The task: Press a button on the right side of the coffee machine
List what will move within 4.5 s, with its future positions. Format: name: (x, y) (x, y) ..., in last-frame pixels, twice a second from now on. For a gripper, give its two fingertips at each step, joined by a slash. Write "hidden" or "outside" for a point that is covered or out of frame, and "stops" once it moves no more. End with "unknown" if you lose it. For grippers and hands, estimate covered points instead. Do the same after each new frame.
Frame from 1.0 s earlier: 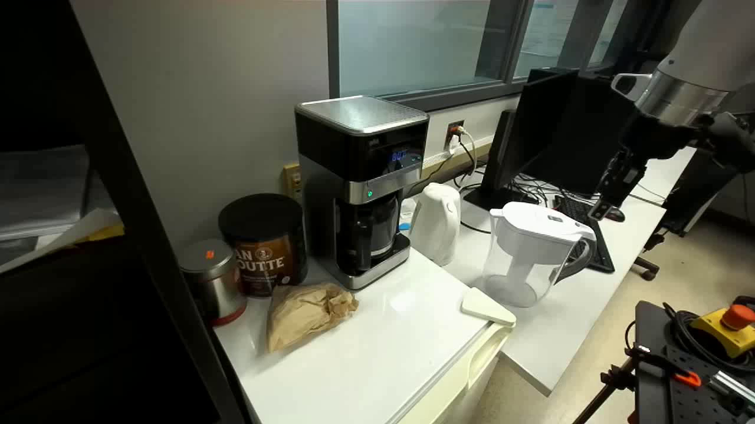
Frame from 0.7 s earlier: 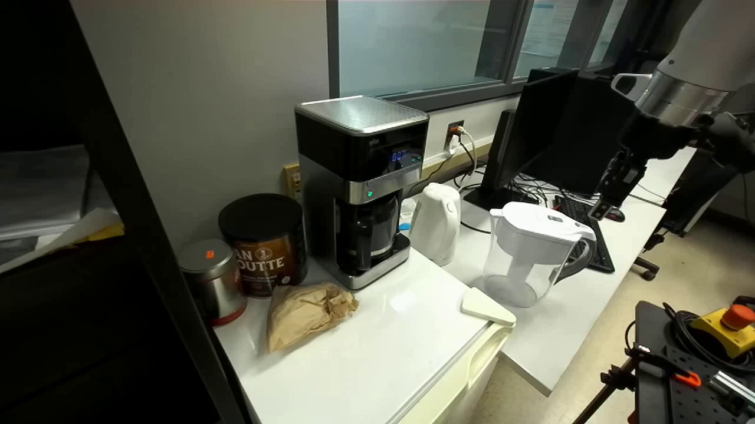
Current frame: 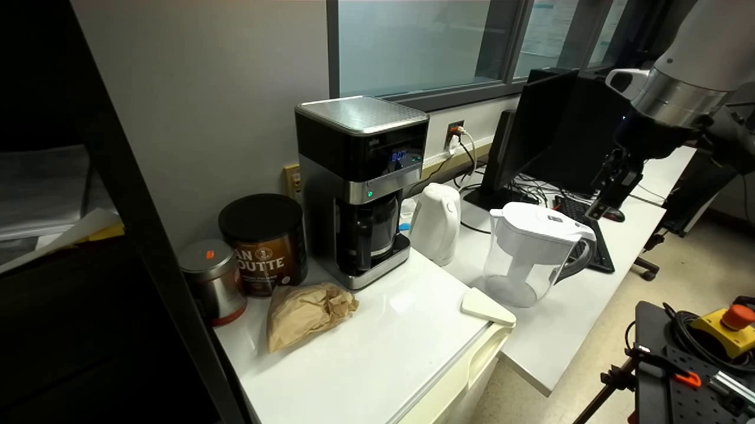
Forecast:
gripper: (595, 189)/(590, 216) (562, 163)/(562, 195) (511, 165)/(512, 176) (477, 169)/(477, 170) (449, 168)/(449, 168) (431, 168)/(431, 168) (420, 173)/(421, 173) (420, 173)/(420, 174) (432, 172)/(432, 173) (456, 176)/(456, 177)

